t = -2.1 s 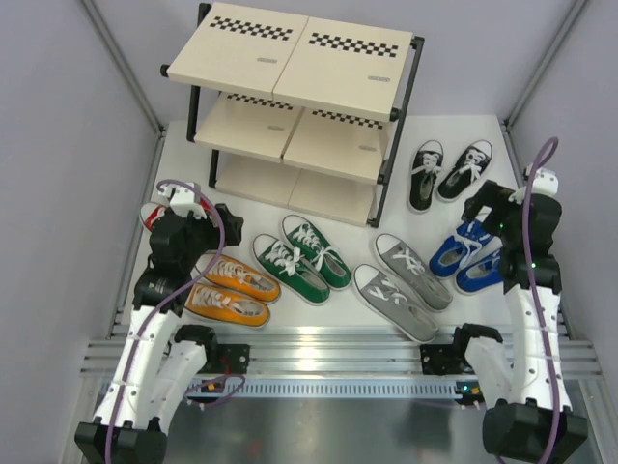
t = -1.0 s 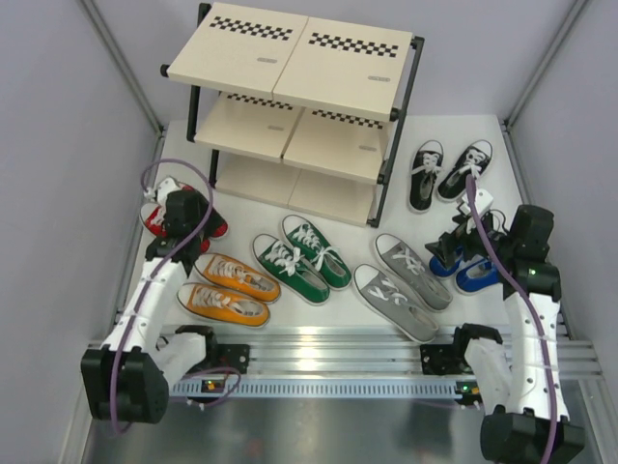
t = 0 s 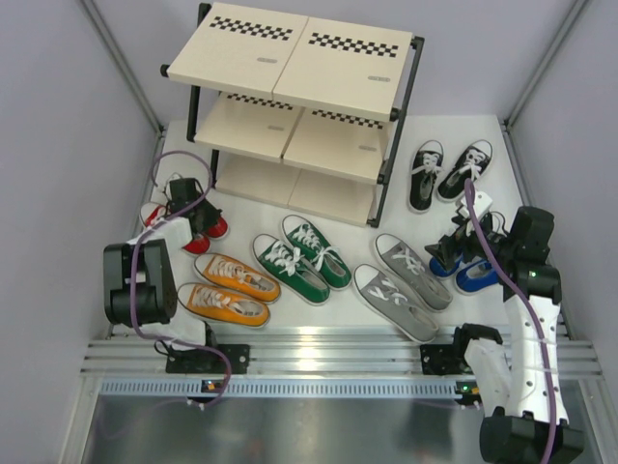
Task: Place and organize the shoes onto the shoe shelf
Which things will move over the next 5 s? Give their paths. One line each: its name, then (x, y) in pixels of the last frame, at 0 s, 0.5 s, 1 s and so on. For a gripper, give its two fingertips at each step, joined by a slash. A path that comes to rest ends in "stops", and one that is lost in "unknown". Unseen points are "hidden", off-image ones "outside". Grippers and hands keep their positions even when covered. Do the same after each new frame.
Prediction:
red sneaker: (193, 207) (197, 195) (221, 200) (246, 191) (268, 183) (270, 178) (270, 178) (270, 178) (271, 177) (272, 173) (276, 165)
robot's left gripper: (218, 216)/(219, 215) (218, 202)/(218, 202) (239, 208)/(239, 208) (268, 208)/(268, 208) (270, 200)/(270, 200) (266, 191)/(271, 194) (250, 174)/(266, 180) (252, 221)/(252, 221) (252, 231)/(252, 231) (254, 220)/(254, 220) (257, 206)/(258, 206)

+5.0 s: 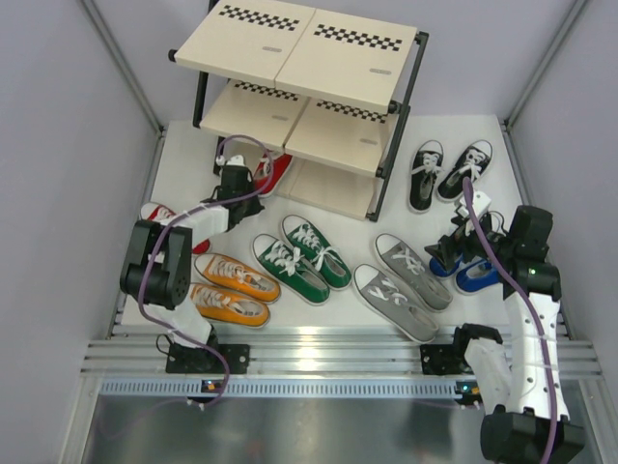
red sneaker: (175, 228) (175, 228) (175, 228) (175, 228) (175, 228) (175, 228) (175, 228) (175, 228) (178, 226) (184, 221) (191, 217)
robot's left gripper: (258, 205)/(258, 205) (261, 209)/(264, 208) (244, 200)/(258, 196) (252, 206)/(252, 206) (286, 208)/(286, 208) (277, 205)/(277, 205) (270, 201)/(271, 201) (252, 203)/(272, 196) (188, 229)/(212, 208) (189, 238)/(204, 223) (203, 227)/(203, 227)

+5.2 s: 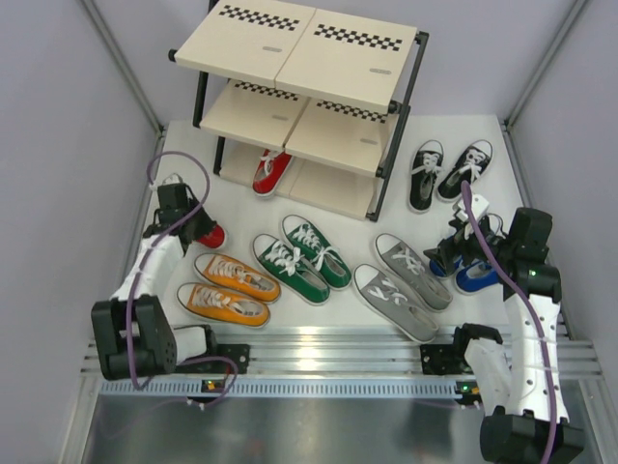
red sneaker: (194, 215) (233, 213) (293, 235) (346, 254) (379, 258) (395, 254) (398, 249) (404, 249) (407, 246) (409, 243) (411, 238)
robot's left gripper: (212, 223)/(212, 223) (237, 217)/(237, 217) (292, 252)/(292, 252) (361, 286)/(361, 286) (387, 291)/(387, 291) (383, 282)/(383, 282) (383, 273)/(389, 286) (344, 272)/(356, 290) (359, 286)/(369, 306) (377, 281)/(385, 299) (379, 277)/(385, 292)
robot's right gripper: (425, 250)/(449, 223) (422, 251)/(442, 221) (420, 233)/(433, 205) (393, 220)/(414, 216) (395, 218)/(410, 222) (399, 216)/(411, 219) (411, 216)/(415, 216) (421, 213)/(423, 212) (423, 207)/(424, 206) (424, 205)/(424, 205) (427, 202)/(427, 203)

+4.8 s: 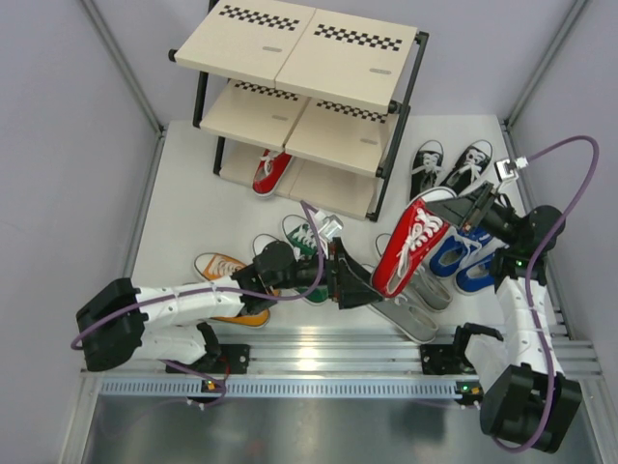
red sneaker: (411, 241) (410, 234) (414, 232) (395, 233) (367, 233) (308, 231) (281, 225) (257, 188) (244, 178) (241, 165) (239, 153)
robot's left gripper: (378, 279)/(384, 295) (382, 265)/(388, 275) (382, 261)/(385, 262) (364, 257)/(369, 259) (335, 253)/(338, 254) (281, 258)/(286, 257) (261, 251)/(269, 247) (241, 213)/(244, 207) (230, 203)/(232, 196) (228, 192)/(230, 185) (227, 178)/(229, 171)
robot's right gripper: (426, 203)/(426, 203) (431, 199)/(431, 201) (435, 196)/(435, 196) (430, 204)/(433, 202) (429, 204)/(440, 200) (435, 210)/(452, 199) (439, 212)/(458, 199) (439, 216)/(459, 201) stops

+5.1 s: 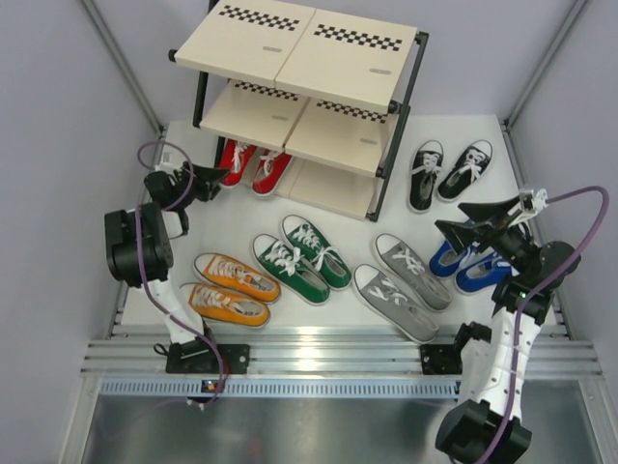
robot's left gripper: (228, 176)/(229, 170) (238, 172)/(239, 166) (239, 172)/(240, 165) (238, 173)/(240, 166) (238, 174)/(240, 167) (238, 177)/(240, 170) (225, 185)/(235, 167) (203, 183)/(220, 164) (220, 193)/(220, 193) (228, 199)/(228, 199) (229, 195)/(229, 195)

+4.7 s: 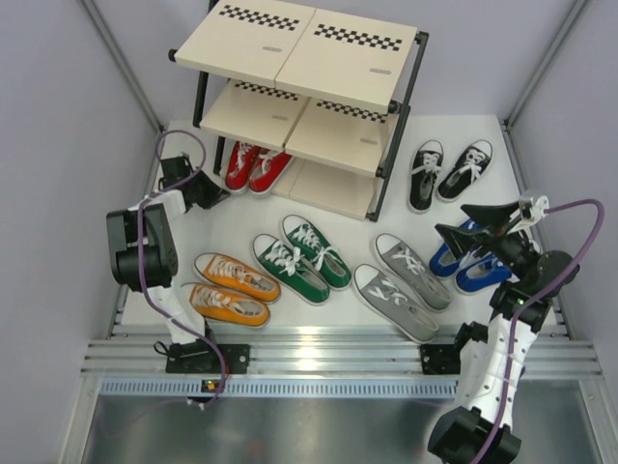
robot's left gripper: (229, 195)/(229, 195) (230, 193)/(230, 193) (233, 191)/(233, 191) (235, 189)/(235, 189) (220, 188)/(227, 179) (213, 194)/(225, 181) (220, 216)/(239, 206) (232, 230)/(252, 229) (234, 232)/(254, 232) (235, 232)/(255, 233) (250, 239)/(266, 235)
robot's right gripper: (439, 222)/(463, 205) (439, 222)/(463, 205) (439, 222)/(463, 205) (439, 222)/(463, 205) (439, 222)/(463, 205) (438, 224)/(462, 206) (389, 244)/(400, 210) (343, 266)/(348, 233) (330, 269)/(338, 240) (332, 257)/(333, 256) (341, 244)/(341, 243)

